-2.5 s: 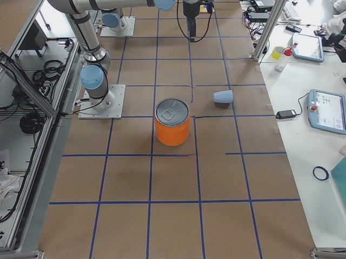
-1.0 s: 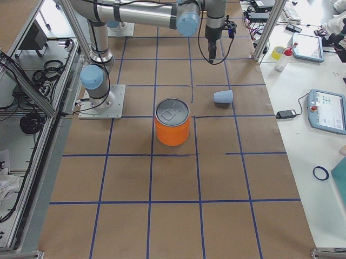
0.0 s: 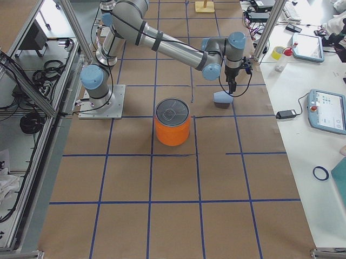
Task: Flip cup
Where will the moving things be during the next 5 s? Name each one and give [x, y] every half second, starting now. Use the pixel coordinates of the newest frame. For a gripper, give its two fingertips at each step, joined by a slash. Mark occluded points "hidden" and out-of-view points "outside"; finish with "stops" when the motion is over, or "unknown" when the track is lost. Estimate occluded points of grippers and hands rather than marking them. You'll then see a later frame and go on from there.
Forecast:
light blue cup: [223, 97] [223, 97] [223, 97] [223, 97] [222, 93] [220, 81] [217, 70] [208, 60] [199, 50] [195, 47] [193, 47]
robot's right gripper: [228, 83]/[230, 94] [227, 87]/[230, 98] [227, 92]/[229, 103] [226, 95]/[229, 106] [226, 99]/[227, 104] [226, 96]/[227, 100] [221, 74]/[223, 77] [209, 55]/[212, 58] [200, 49]/[203, 51] [193, 47]/[197, 48] [192, 49]/[196, 49]

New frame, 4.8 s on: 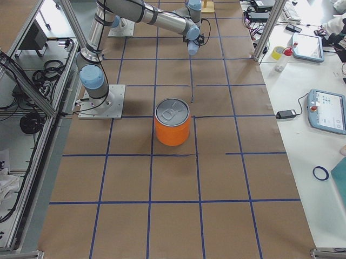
robot's left gripper: outside outside outside outside outside outside outside outside [187, 3]/[189, 9] [192, 17]/[194, 21] [196, 29]/[198, 32]
robot's right gripper: [192, 48]/[195, 48] [194, 50]/[197, 49] [193, 51]/[197, 50] [192, 51]/[196, 51] [192, 52]/[196, 51] [189, 50]/[199, 49] [190, 45]/[201, 45] [194, 38]/[205, 38] [195, 32]/[208, 34] [196, 28]/[207, 34] [193, 26]/[201, 36]

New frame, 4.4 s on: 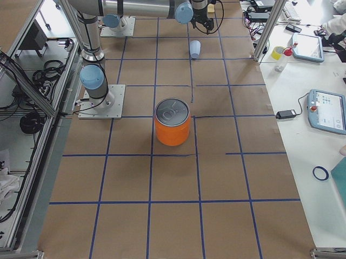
light blue cup: [195, 50] [195, 50] [195, 50] [195, 50] [195, 49] [198, 45] [203, 34] [207, 21] [208, 16] [207, 18] [206, 19]
robot's left gripper: [191, 14]/[193, 19] [194, 27]/[197, 30] [197, 37]/[200, 39] [196, 43]/[198, 45] [196, 46]/[198, 47] [202, 44]/[202, 44] [206, 35]/[206, 36] [212, 21]/[212, 21] [212, 15]/[212, 16] [210, 20]/[210, 20] [209, 20]/[210, 21]
robot's right gripper: [195, 29]/[208, 34] [194, 26]/[202, 35] [195, 24]/[199, 35] [192, 26]/[194, 37] [192, 25]/[191, 36] stops

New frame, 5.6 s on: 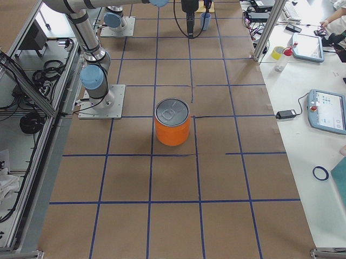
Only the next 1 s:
robot's left gripper: [206, 8]/[208, 15] outside outside

